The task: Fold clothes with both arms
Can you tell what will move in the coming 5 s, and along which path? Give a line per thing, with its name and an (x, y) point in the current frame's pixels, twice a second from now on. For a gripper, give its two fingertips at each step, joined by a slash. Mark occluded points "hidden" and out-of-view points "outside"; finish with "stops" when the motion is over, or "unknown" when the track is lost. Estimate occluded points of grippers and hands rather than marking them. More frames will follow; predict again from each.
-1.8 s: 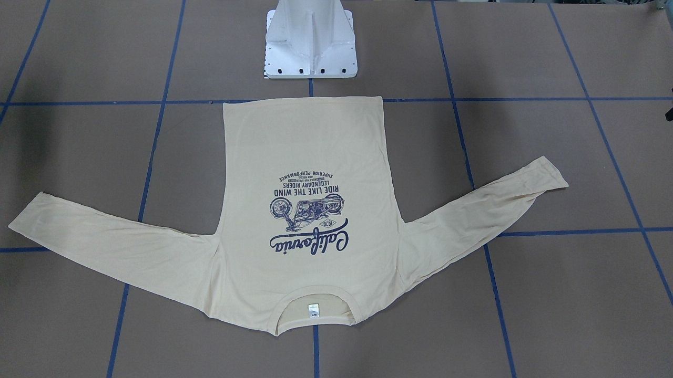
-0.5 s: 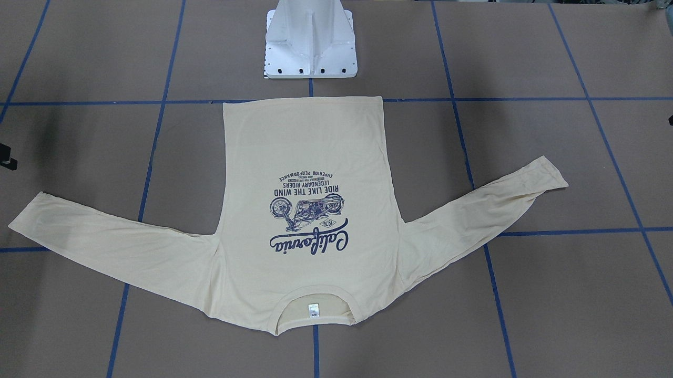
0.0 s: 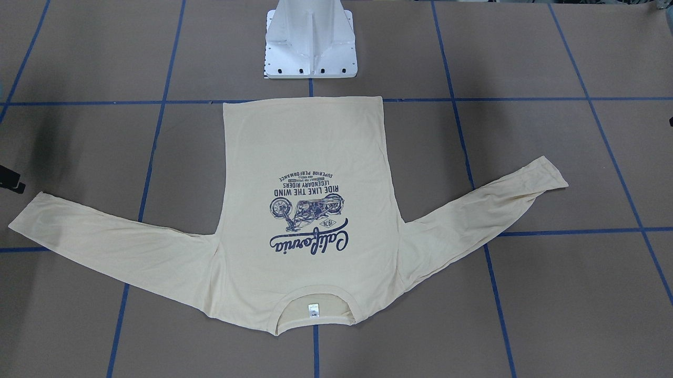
robot's right gripper: (23, 188)/outside (20, 214)/outside (19, 225)/outside (19, 224)/outside (21, 223)/outside (29, 223)/outside (27, 223)/(11, 225) (21, 224)/(21, 224) (30, 221)/(17, 222) (31, 221)/(12, 223) (28, 222)/(8, 223)

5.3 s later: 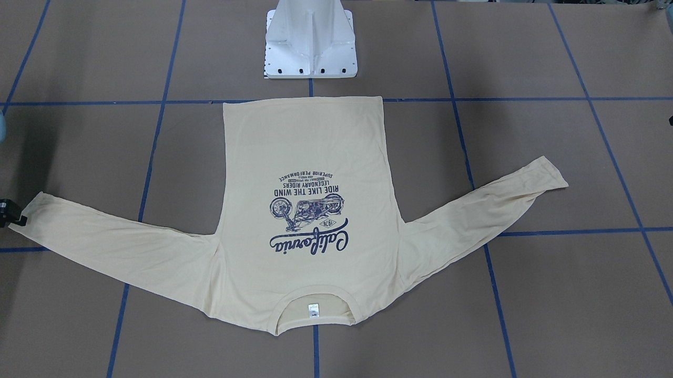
cream long-sleeve printed shirt: (301, 222) (301, 222) (301, 222) (301, 222) (303, 221) (308, 221) (312, 220) (323, 218) (332, 216) stops
robot's right gripper: (26, 222)/(6, 223) (25, 223)/(6, 225) (24, 224)/(9, 225) (19, 227)/(16, 228) (11, 228)/(11, 228) (37, 219)/(37, 219) (163, 230)/(162, 230) (302, 234)/(301, 234) (376, 225)/(375, 225) (398, 226)/(398, 226) (413, 233)/(413, 233)

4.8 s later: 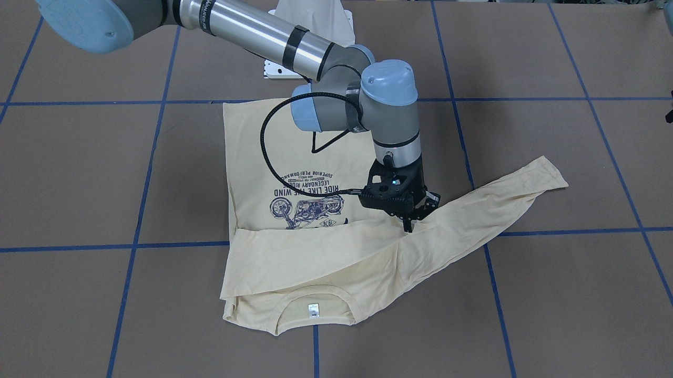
robot's left gripper: outside/(669, 122) outside/(668, 121) outside/(654, 118) outside/(644, 137) (633, 167)/(599, 153) (609, 175)/(577, 159) (588, 180)/(565, 168) (577, 180)/(558, 169) (573, 187)/(554, 176) (573, 190)/(554, 179) (570, 191)/(554, 182)
robot's right gripper: (409, 230)/(408, 230) (416, 236)/(409, 234) (430, 236)/(396, 228) (378, 228)/(343, 219) (315, 219)/(283, 211) (281, 213)/(251, 205) stops

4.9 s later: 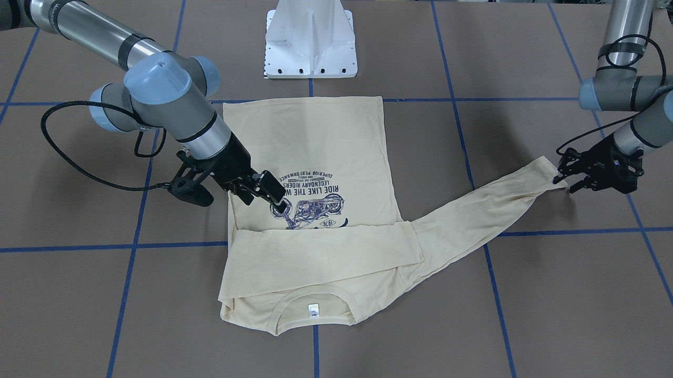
cream long-sleeve printed shirt: (334, 215) (334, 215) (333, 215) (331, 215) (324, 215) (317, 215) stops
robot's left gripper: (570, 191)/(554, 182) (559, 186)/(559, 186) (547, 173)/(547, 173) (506, 167)/(506, 167) (406, 167)/(405, 167) (314, 194)/(313, 194) (247, 234)/(247, 234) (229, 243)/(227, 243) (233, 252)/(205, 250) (250, 235)/(218, 231) (312, 187)/(285, 178)
robot's right gripper: (282, 211)/(252, 203) (282, 209)/(251, 202) (275, 203)/(245, 197) (218, 190)/(189, 185) (119, 190)/(88, 187) (48, 198)/(19, 199) (45, 201)/(16, 202) (46, 201)/(17, 203) (50, 201)/(22, 203) (149, 190)/(126, 188) (235, 139)/(213, 133)

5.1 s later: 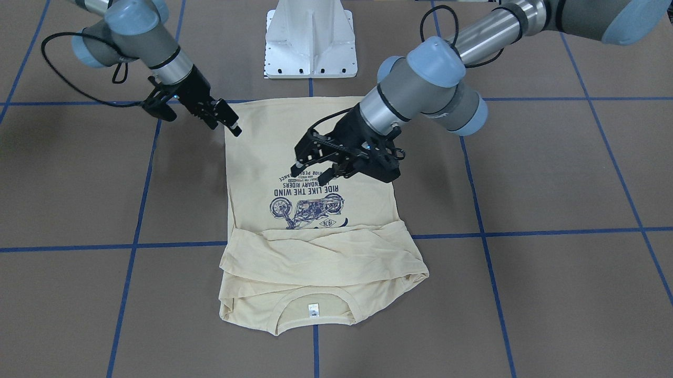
robot's left gripper: (320, 184)/(294, 175) (360, 185)/(336, 175) (363, 186)/(339, 177) (363, 187)/(340, 177) (364, 187)/(340, 178) (363, 187)/(339, 178) (363, 187)/(339, 178) (363, 187)/(339, 178) (363, 186)/(339, 177) (374, 176)/(350, 170) (403, 151)/(380, 152)
robot's right gripper: (239, 134)/(218, 128) (244, 113)/(223, 103) (240, 114)/(219, 102) (240, 114)/(220, 104) (236, 115)/(224, 108) (234, 111)/(219, 102) (236, 108)/(220, 99) (235, 110)/(220, 101) (229, 108)/(225, 106) (226, 104)/(225, 104) (223, 99)/(223, 99)

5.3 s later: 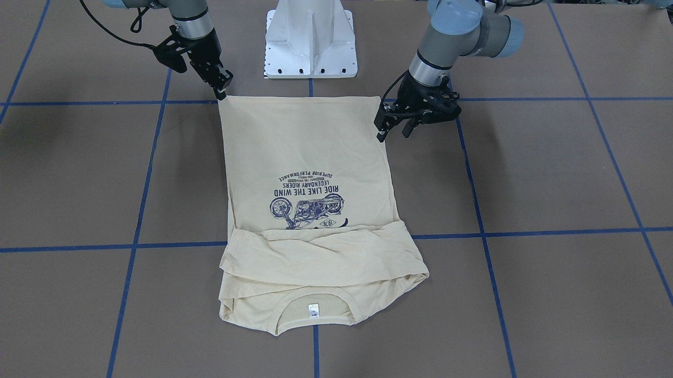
cream long-sleeve printed shirt: (312, 213) (312, 213) (312, 213) (312, 213) (312, 213) (312, 213) (312, 213) (312, 212) (312, 206) (311, 197) (310, 188)
robot's left gripper: (403, 137)/(380, 141) (397, 117)/(375, 123) (394, 101)/(373, 107) (387, 96)/(371, 101) (384, 97)/(369, 101) (383, 99)/(368, 103) (382, 101)/(371, 104) (376, 102)/(376, 102) (372, 90)/(372, 90) (375, 68)/(374, 68) (377, 62)/(377, 62)
robot's right gripper: (222, 99)/(222, 99) (222, 99)/(222, 99) (222, 99)/(221, 99) (222, 99)/(221, 99) (221, 100)/(221, 99) (221, 100)/(221, 99) (221, 100)/(221, 99) (221, 100)/(221, 99) (226, 94)/(225, 94) (227, 63)/(227, 62) (223, 59)/(223, 58)

